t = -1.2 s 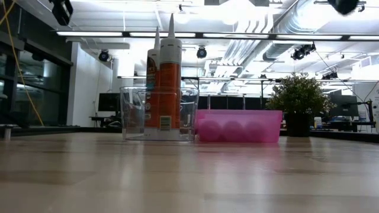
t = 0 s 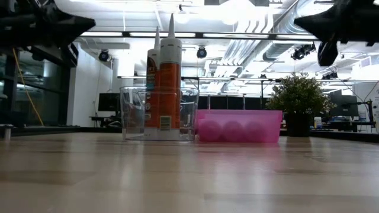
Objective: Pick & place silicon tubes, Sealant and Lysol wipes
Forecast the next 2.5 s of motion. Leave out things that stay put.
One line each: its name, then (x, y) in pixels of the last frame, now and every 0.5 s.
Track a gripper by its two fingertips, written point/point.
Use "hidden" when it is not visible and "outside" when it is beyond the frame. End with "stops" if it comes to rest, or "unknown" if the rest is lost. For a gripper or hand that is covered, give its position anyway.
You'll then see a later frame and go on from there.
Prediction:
small black cylindrical cap: (327, 53) (306, 83) (285, 113) (268, 137) stops
robot's left gripper: (93, 26)/(93, 26) (97, 40)/(97, 40) (99, 48)/(99, 48) (100, 51)/(100, 51) (99, 55)/(99, 55) (99, 55)/(99, 55)
robot's right gripper: (296, 17)/(296, 17) (285, 54)/(285, 54) (290, 73)/(290, 73) (299, 86)/(299, 86) stops

